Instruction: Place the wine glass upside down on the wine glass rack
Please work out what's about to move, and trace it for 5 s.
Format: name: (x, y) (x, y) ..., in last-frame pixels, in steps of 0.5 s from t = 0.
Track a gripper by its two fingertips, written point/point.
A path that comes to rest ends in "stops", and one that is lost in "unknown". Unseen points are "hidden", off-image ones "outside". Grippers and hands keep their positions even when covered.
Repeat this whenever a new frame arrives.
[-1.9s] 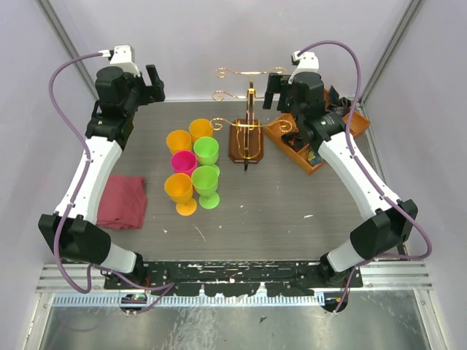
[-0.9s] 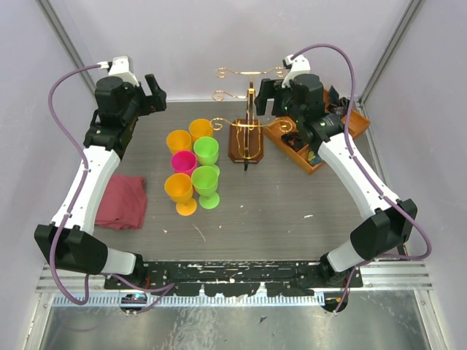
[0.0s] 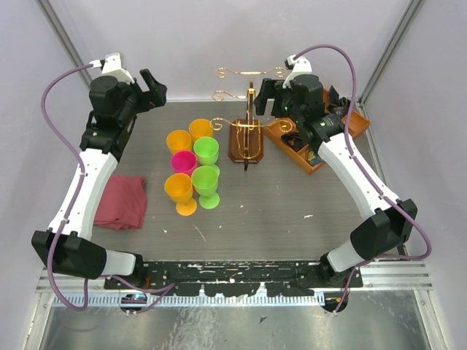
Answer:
gold wine glass rack with wooden base: (248, 125) (248, 125) (248, 126) (248, 127) (248, 130) (248, 141) (243, 157) (245, 166) stops
robot's left gripper: (139, 92)/(164, 86) (140, 93)/(165, 88) (140, 97)/(165, 92) (139, 99)/(164, 95) (139, 99)/(164, 95) (139, 99)/(165, 95) (139, 100)/(165, 96) (142, 102)/(168, 100) (159, 114)/(182, 115) (177, 115)/(194, 121) (187, 124)/(195, 127)
robot's right gripper: (255, 101)/(281, 100) (253, 101)/(279, 101) (236, 114)/(258, 116) (231, 118)/(253, 119) (232, 125)/(254, 123) (232, 140)/(254, 137) (227, 165)/(251, 159) (239, 160)/(265, 153) (249, 135)/(278, 128) (251, 130)/(279, 123) (257, 128)/(287, 122)

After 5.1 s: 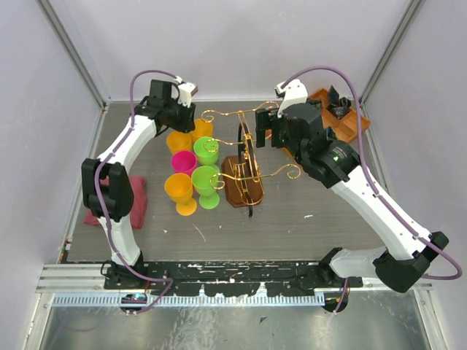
orange plastic wine glass: (202, 136) (199, 133) (170, 89) (174, 62) (208, 72) (223, 81) (226, 84) (229, 87) (241, 84) (259, 77) (277, 70)
robot's left gripper: (189, 125)/(195, 128) (189, 122)/(189, 122) (156, 79)/(156, 79) (150, 55)/(150, 55) (181, 73)/(181, 73) (201, 85)/(201, 85) (202, 87)/(202, 87) (205, 90)/(205, 90) (208, 91)/(208, 91) (205, 90)/(213, 95) (196, 106)/(213, 118)
robot's right gripper: (257, 129)/(287, 123) (258, 129)/(288, 122) (245, 122)/(273, 115) (243, 92)/(267, 92) (236, 73)/(245, 81) (231, 78)/(235, 89) (240, 70)/(241, 81) (234, 72)/(234, 82) (235, 73)/(235, 78) (236, 73)/(236, 75) (269, 55)/(271, 56)

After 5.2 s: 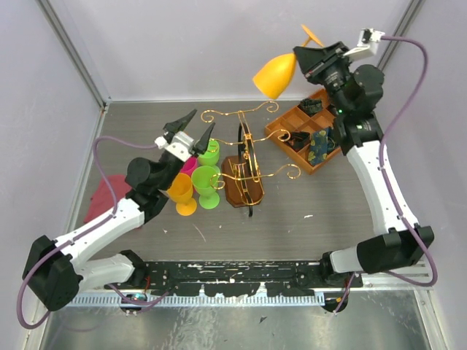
orange plastic wine glass: (284, 67) (298, 91) (312, 114) (306, 125) (291, 127) (281, 129) (274, 127) (266, 126) (267, 119) (270, 120) (272, 123)
robot's left gripper: (197, 110)/(214, 121) (181, 80)/(204, 87) (168, 86)/(194, 89) (163, 92)/(191, 95) (158, 92)/(186, 94) (156, 92)/(184, 94) (153, 95)/(181, 97) (150, 96)/(178, 98) stops
robot's right gripper: (295, 49)/(297, 50) (338, 73)/(342, 74) (334, 102)/(338, 103) (306, 113)/(309, 112) (289, 115)/(292, 114) (281, 118)/(282, 116) (268, 116)/(270, 113) (264, 117)/(265, 115) (266, 109)/(268, 107) (270, 112)/(272, 110) (271, 115)/(273, 113)

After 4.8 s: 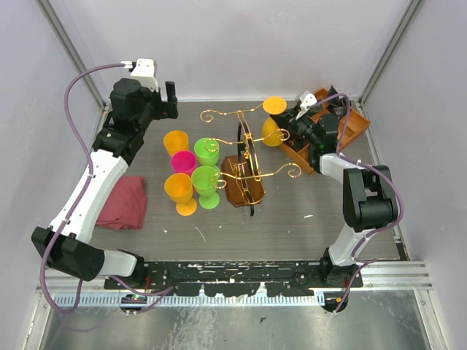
orange plastic wine glass: (178, 147) (178, 147) (178, 147) (178, 147) (178, 147) (178, 147) (178, 147) (178, 147) (177, 147) (174, 141) (166, 102)
robot's left gripper: (147, 96)/(175, 98) (147, 96)/(175, 98) (147, 97)/(175, 99) (154, 108)/(181, 112) (159, 118)/(185, 124) (152, 123)/(178, 128) (143, 130)/(169, 132) (141, 135)/(167, 136) (152, 141)/(171, 140) (161, 141)/(161, 141) (143, 95)/(143, 95)
robot's right gripper: (272, 114)/(274, 112) (269, 116)/(272, 113) (270, 123)/(279, 115) (289, 120)/(300, 112) (305, 112)/(321, 106) (316, 88)/(343, 85) (321, 99)/(347, 99) (327, 98)/(355, 98) (327, 100)/(355, 99) (328, 100)/(356, 99) (320, 91)/(344, 92)

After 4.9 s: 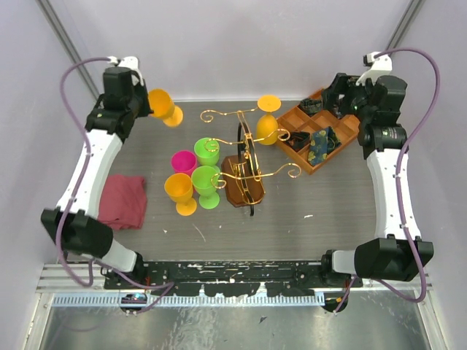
orange plastic wine glass: (164, 107) (178, 63) (208, 63) (219, 74) (223, 75) (226, 74) (226, 73) (224, 73) (223, 76) (256, 77) (284, 91)
robot's left gripper: (146, 103)/(146, 103) (156, 63)/(156, 63) (186, 67)/(186, 67) (197, 78)/(197, 78) (202, 80)/(202, 80) (204, 78)/(204, 78) (205, 78)/(205, 78) (205, 83)/(205, 83) (196, 82)/(218, 94) (187, 96)/(213, 114) (163, 82)/(194, 93)
robot's right gripper: (323, 92)/(348, 93) (281, 77)/(293, 84) (247, 66)/(251, 76) (237, 57)/(238, 67) (229, 59)/(229, 67) (228, 59)/(227, 65) (228, 57)/(227, 62) (226, 58)/(225, 61) (224, 60)/(224, 62) (256, 53)/(257, 53) (316, 68)/(320, 68)

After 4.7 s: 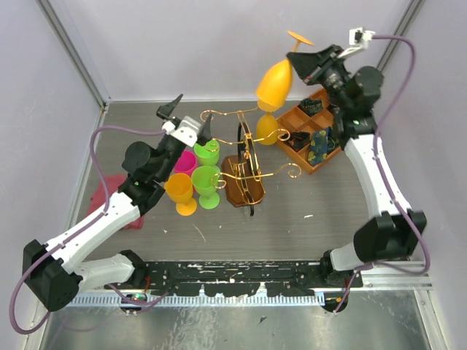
orange plastic wine glass: (279, 76) (288, 105) (297, 135) (299, 156) (291, 159) (285, 157) (281, 155) (283, 151) (285, 147) (285, 149) (283, 152)
robot's left gripper: (184, 95)/(211, 113) (148, 87)/(178, 91) (149, 91)/(179, 94) (144, 91)/(174, 94) stops
robot's right gripper: (288, 54)/(290, 54) (321, 104)/(325, 103) (309, 138)/(313, 137) (296, 150)/(298, 147) (289, 152)/(291, 150) (281, 147)/(283, 145) (276, 147)/(278, 144) (278, 139)/(280, 137) (283, 138)/(286, 136) (283, 141)/(285, 139) (281, 145)/(285, 141)

